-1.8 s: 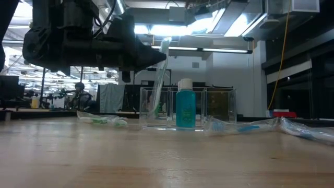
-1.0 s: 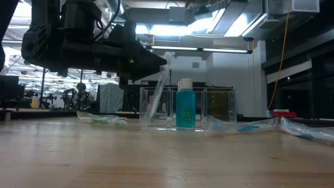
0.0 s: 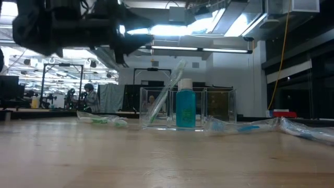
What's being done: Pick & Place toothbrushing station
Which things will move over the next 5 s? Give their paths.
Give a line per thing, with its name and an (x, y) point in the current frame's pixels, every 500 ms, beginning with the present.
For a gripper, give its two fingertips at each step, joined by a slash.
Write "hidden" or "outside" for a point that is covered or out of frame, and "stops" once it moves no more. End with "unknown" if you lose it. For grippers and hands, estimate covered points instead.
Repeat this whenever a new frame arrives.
wrapped green toothbrush: (102, 120) (102, 120) (102, 120) (102, 120) (102, 120) (101, 120) (101, 120) (98, 119) (96, 109) (115, 60) (151, 3)
robot's left gripper: (154, 36)/(155, 23) (125, 47)/(124, 42) (103, 69)/(92, 66) (108, 102)/(93, 102) (115, 114)/(101, 114) (120, 113)/(111, 113) (119, 118)/(111, 118) (117, 121)/(115, 121) (112, 111)/(112, 111) (145, 26)/(145, 26) outside

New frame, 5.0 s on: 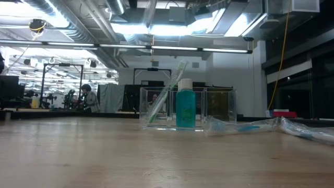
wrapped green toothbrush: (151, 3) (146, 19) (153, 32) (160, 59) (159, 74) (157, 79) (155, 84) (154, 87) stops
robot's left gripper: outside outside (154, 12)/(154, 12) (163, 34)/(163, 34) (164, 55)/(164, 55) (159, 66)/(159, 65) (158, 65)/(158, 65) (158, 67)/(159, 57) (157, 70)/(159, 56) (155, 65)/(159, 52) (155, 62)/(158, 49)

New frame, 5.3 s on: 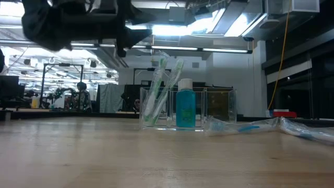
robot's left gripper: (153, 31)/(156, 18) (158, 21)/(163, 15) (158, 38)/(164, 32) (167, 76)/(174, 72) (167, 103)/(176, 100) (169, 110)/(177, 107) (174, 114)/(182, 110) (176, 114)/(182, 111) (178, 113)/(183, 111) (186, 103)/(191, 99) (179, 98)/(184, 95)

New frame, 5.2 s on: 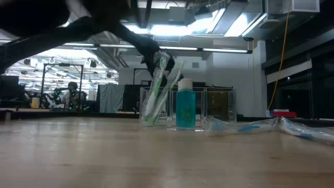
wrapped green toothbrush: (163, 116) (163, 116) (163, 116) (163, 116) (163, 116) (163, 116) (164, 107) (166, 90) (164, 74) (164, 44) (164, 13)
robot's left gripper: (171, 106)/(176, 103) (169, 112)/(174, 110) (172, 113)/(178, 111) (169, 116)/(175, 114) (173, 118)/(179, 115) (173, 119)/(175, 118) (178, 109)/(178, 109) (179, 87)/(179, 87) (180, 50)/(180, 50) outside outside

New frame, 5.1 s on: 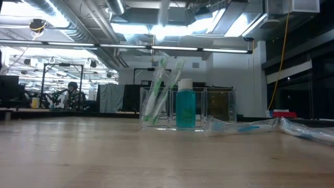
wrapped green toothbrush: (164, 7) (159, 48) (156, 73) (157, 73) (155, 79) (146, 85) stops
robot's left gripper: outside (160, 21)/(160, 21) (151, 51)/(151, 51) (158, 47)/(161, 45) (156, 34)/(165, 20) (151, 9)/outside outside outside outside outside outside
robot's right gripper: outside outside outside outside outside outside outside outside outside (226, 55)/(230, 59) (215, 58)/(217, 65)

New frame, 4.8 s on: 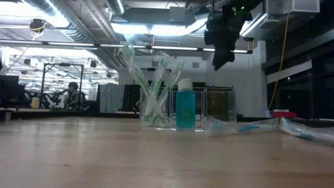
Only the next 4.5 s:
robot's left gripper: outside (119, 12)/(118, 6) (98, 41)/(97, 35) (97, 50)/(97, 45) (96, 48)/(95, 42) (92, 42)/(90, 35) (90, 40)/(88, 33) (91, 41)/(89, 35) (90, 40)/(88, 33) (89, 35)/(87, 27)
robot's right gripper: (214, 66)/(216, 71) (226, 46)/(228, 52) (227, 50)/(230, 55) (215, 56)/(218, 60) (194, 61)/(203, 65) (168, 47)/(175, 55) (159, 47)/(165, 54) (163, 74)/(171, 78) (174, 92)/(183, 93) (182, 102)/(191, 102)

